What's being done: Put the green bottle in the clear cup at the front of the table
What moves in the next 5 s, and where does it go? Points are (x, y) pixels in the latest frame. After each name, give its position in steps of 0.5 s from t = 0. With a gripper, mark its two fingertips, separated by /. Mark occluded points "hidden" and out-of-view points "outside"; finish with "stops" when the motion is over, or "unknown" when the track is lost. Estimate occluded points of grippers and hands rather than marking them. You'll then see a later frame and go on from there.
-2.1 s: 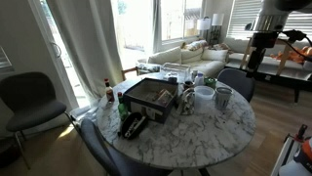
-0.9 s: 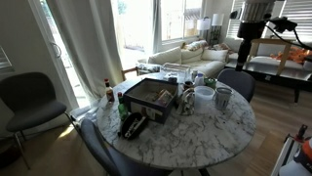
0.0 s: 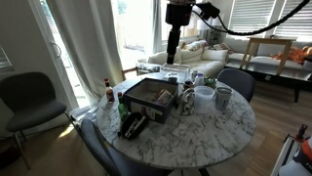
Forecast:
gripper: (173, 54)/(170, 64) (148, 68)/(141, 76) (144, 69)/(137, 77) (141, 71)/(133, 78) (131, 82)/(122, 88) (126, 88)/(116, 93) (125, 92)/(115, 98) (124, 96)/(116, 101) stops

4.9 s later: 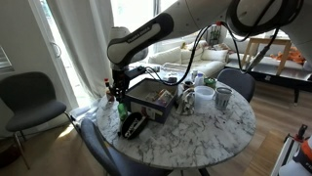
green bottle: (122, 109) (122, 108) (123, 98) (135, 76) (157, 66) (185, 69) (195, 72) (199, 73) (202, 78) (204, 85) (204, 93)
gripper: (124, 97)/(119, 100) (123, 98)/(119, 101) (123, 87)/(119, 89) (134, 62)/(129, 63) (159, 53)/(154, 54) (190, 57)/(185, 57) (199, 59)/(194, 60) (202, 60)/(197, 60) (208, 64)/(203, 64) (207, 73)/(202, 73) (209, 81)/(204, 80)

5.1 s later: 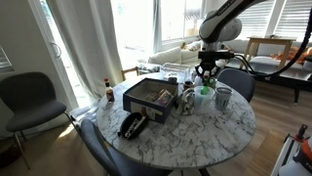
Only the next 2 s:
gripper: (208, 82)/(203, 82) (209, 85)/(201, 84) (211, 76)/(195, 75) (208, 72)/(192, 73) (198, 73)/(185, 78)

